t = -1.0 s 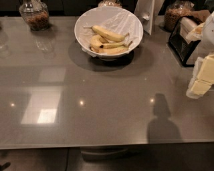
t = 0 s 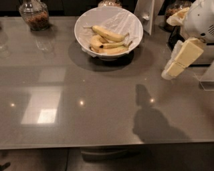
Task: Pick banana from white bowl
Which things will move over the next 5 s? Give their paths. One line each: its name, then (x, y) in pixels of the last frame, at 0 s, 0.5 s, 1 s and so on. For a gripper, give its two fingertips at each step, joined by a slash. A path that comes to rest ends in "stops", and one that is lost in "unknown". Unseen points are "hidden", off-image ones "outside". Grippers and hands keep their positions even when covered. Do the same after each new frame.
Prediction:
robot gripper: (166, 77)/(168, 21) (140, 61)/(146, 10) (129, 55)/(138, 7) (125, 52)/(135, 6) (114, 44)/(127, 2) (108, 35)/(117, 9) (106, 34)/(113, 16) (106, 36)/(112, 21) (106, 40)/(112, 25) (105, 41)/(111, 28) (106, 39)/(111, 28)

